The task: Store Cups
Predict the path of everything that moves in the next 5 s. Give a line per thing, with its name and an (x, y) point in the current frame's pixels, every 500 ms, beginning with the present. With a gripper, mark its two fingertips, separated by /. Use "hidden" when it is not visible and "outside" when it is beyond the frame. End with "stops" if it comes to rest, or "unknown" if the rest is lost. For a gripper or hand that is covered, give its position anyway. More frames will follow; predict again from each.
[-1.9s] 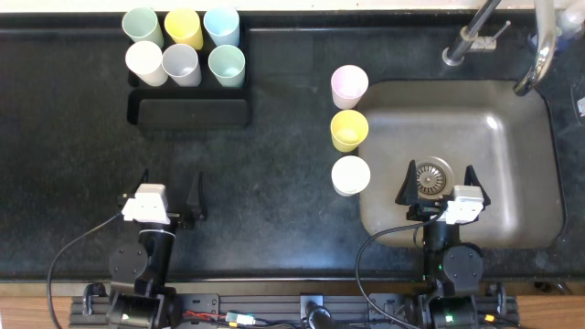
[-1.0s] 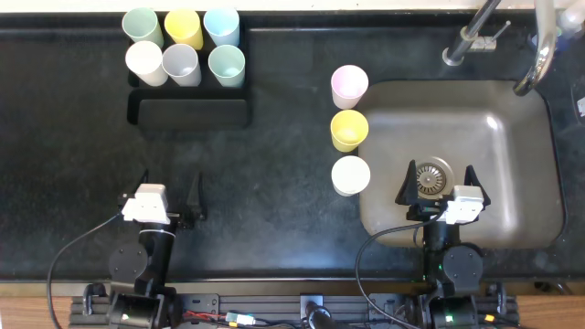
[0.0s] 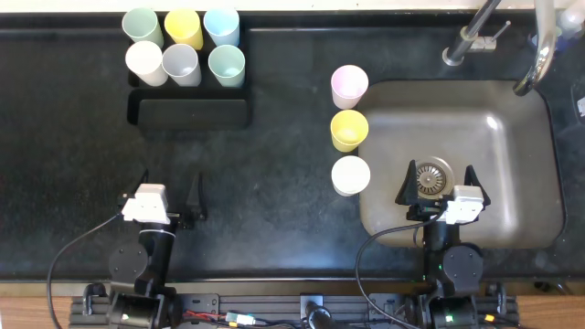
pink cup: (349, 87) (349, 87) (349, 87) (349, 87) (349, 87) (349, 87) (346, 84) (314, 75) (231, 78) (147, 81) (139, 92)
robot's left gripper: (147, 166)/(195, 169) (146, 167)/(194, 169) (104, 104)/(165, 105) (229, 46)/(281, 39) (302, 64)/(349, 59) (310, 81)/(347, 76) (334, 74)/(334, 74) (285, 40)/(285, 40) (103, 45)/(103, 45) (104, 81)/(104, 81) (118, 90)/(118, 90)

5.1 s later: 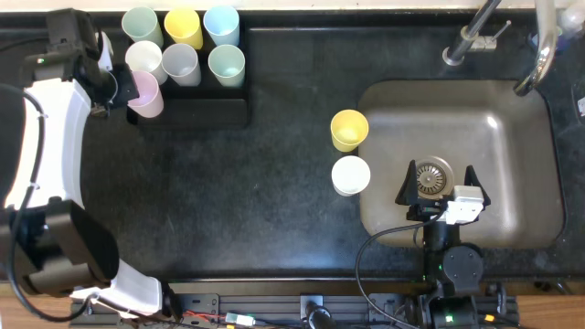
yellow cup: (349, 131) (349, 131) (349, 131) (349, 131) (349, 131) (349, 131) (349, 130) (346, 124) (295, 98) (201, 70) (176, 84)
robot's left gripper: (119, 90)/(119, 90) (120, 95)/(120, 95) (120, 95)/(120, 94) (115, 100)/(131, 95) (115, 48)/(159, 34) (288, 85)/(331, 83) (312, 111)/(346, 108) (334, 119)/(335, 119) (288, 94)/(288, 94) (171, 68)/(171, 68) (163, 100)/(163, 100)

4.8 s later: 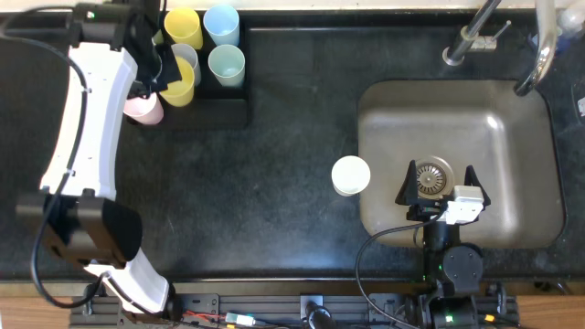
yellow cup: (175, 81) (177, 88) (180, 95) (181, 100) stops
robot's left gripper: (155, 82)/(156, 82) (161, 100)/(161, 100) (163, 100)/(163, 100) (165, 105)/(165, 105) (167, 109)/(168, 109) (170, 114)/(170, 114) (170, 110)/(170, 110) (173, 115)/(173, 113) (174, 123)/(177, 95) outside (93, 67)/(155, 66)

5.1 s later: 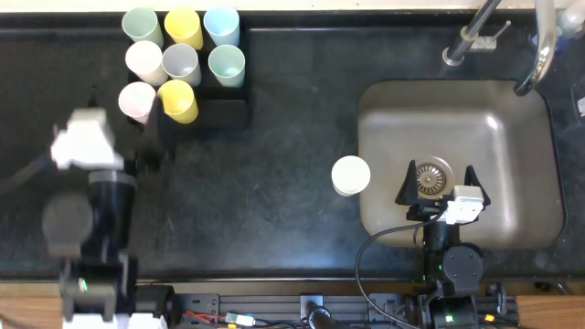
white cup: (350, 175) (350, 175) (350, 175) (350, 175) (350, 175) (350, 175) (350, 175) (350, 175) (350, 175) (350, 175) (336, 164)
robot's left gripper: (92, 96)/(153, 96) (116, 152)/(171, 155) (143, 166)/(191, 168) stops
robot's right gripper: (414, 162)/(467, 165) (414, 162)/(467, 165) (414, 162)/(467, 165) (414, 162)/(467, 165) (414, 162)/(467, 165) (414, 162)/(467, 165) (413, 164)/(465, 168) (398, 162)/(451, 158) (364, 182)/(409, 177) (361, 177)/(390, 173) (359, 171)/(360, 171)

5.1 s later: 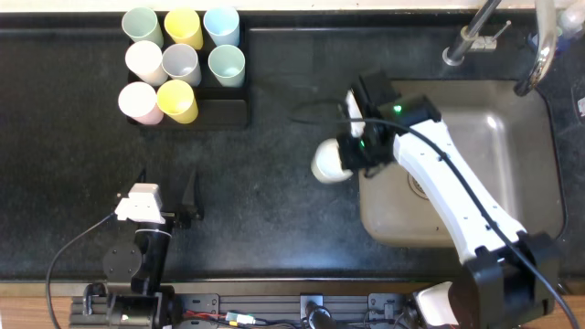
white cup: (333, 161) (252, 82) (238, 101) (233, 99) (232, 101) (228, 100) (222, 101) stops
robot's right gripper: (350, 160)/(351, 160) (275, 81)/(275, 81) (257, 101)/(257, 101) (252, 100)/(252, 100) (250, 102)/(250, 101) (245, 100)/(250, 99) (233, 95)/(259, 87) (339, 38)/(398, 26) (395, 135)/(456, 125) (408, 164)/(462, 163) (395, 167)/(445, 162)

